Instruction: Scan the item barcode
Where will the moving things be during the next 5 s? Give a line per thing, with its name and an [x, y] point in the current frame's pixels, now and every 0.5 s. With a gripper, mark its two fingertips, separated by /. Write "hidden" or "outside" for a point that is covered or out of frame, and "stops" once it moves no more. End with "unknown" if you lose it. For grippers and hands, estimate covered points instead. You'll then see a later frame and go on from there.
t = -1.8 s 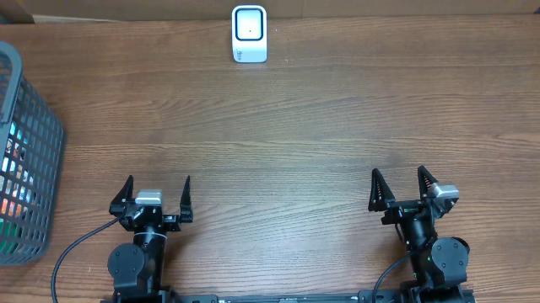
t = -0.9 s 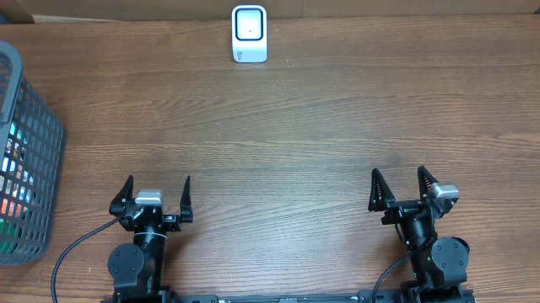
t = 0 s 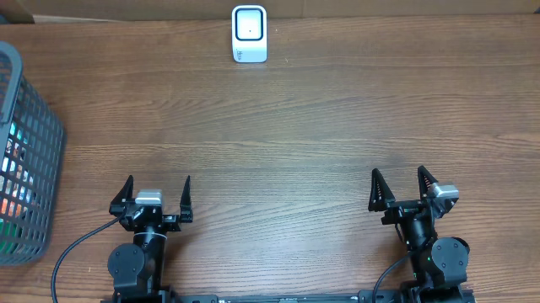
robot's left gripper: [133, 178]/[180, 178] [133, 178]/[180, 178] [133, 178]/[180, 178] [134, 178]/[181, 178] [134, 178]/[181, 178] [134, 178]/[181, 178] [131, 177]/[179, 177] [126, 139]/[177, 143] [129, 91]/[176, 92] outside/[42, 82] outside

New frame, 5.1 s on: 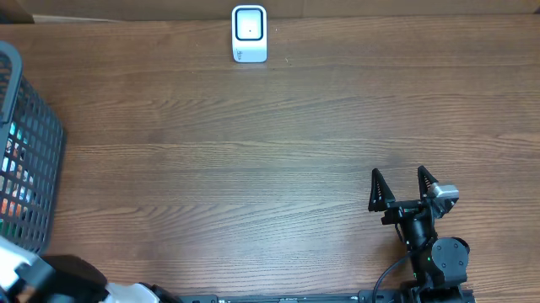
robot's left gripper: outside outside outside/[28, 150] outside/[24, 165] outside/[2, 171] outside/[7, 196] outside outside outside outside outside

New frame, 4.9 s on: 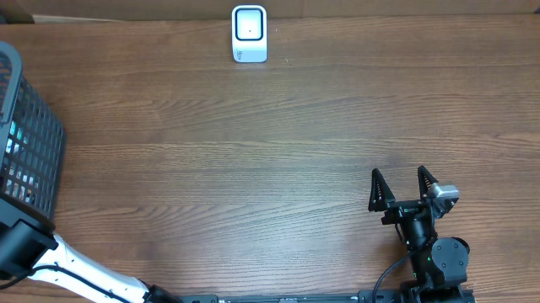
robot's left gripper: outside outside outside [14, 85]/[14, 85] [19, 85]/[19, 85] outside outside outside outside outside outside

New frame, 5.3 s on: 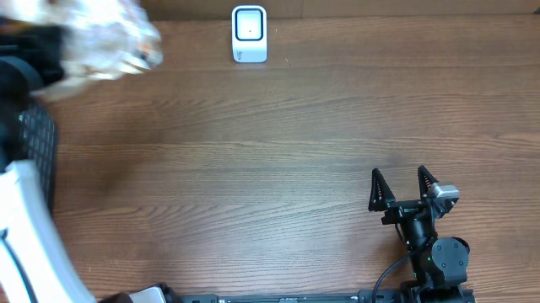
beige and brown snack pouch: [91, 40] [222, 92] [257, 133] [267, 144] stops
small teal tissue pack: hidden hidden hidden hidden hidden hidden hidden hidden hidden [185, 109] [202, 152]
robot's left gripper: [62, 39]/[65, 38] [235, 114]/[237, 114] [203, 107]/[238, 95] outside outside outside/[16, 114] [10, 137]/[13, 132] [2, 131]/[3, 131] [68, 58]/[69, 58] [197, 121]/[198, 121] [159, 92]/[203, 84]

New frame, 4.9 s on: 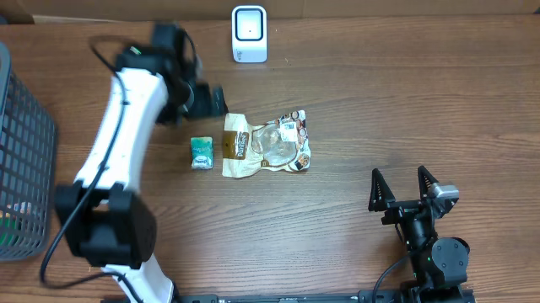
teal wipes packet: hidden hidden hidden hidden hidden hidden hidden [251, 108] [282, 125] [308, 140] [316, 147]
robot's left gripper: [181, 119]/[220, 114] outside outside outside outside outside outside [191, 78]/[192, 78] [288, 130]/[288, 131] [289, 123]/[313, 128] outside/[22, 87]

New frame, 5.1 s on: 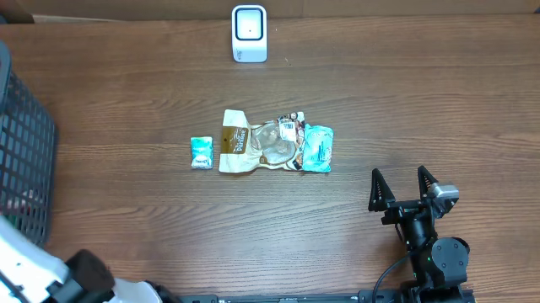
jar with green lid: hidden hidden hidden hidden hidden hidden hidden [154, 92] [211, 121] [208, 112] [206, 121]
robot's left gripper: outside outside outside/[12, 217] [6, 248]/[13, 231] outside outside outside/[7, 36] [148, 103]/[167, 98] [206, 120]/[223, 123] [198, 95]/[216, 99] [190, 114]/[208, 114]

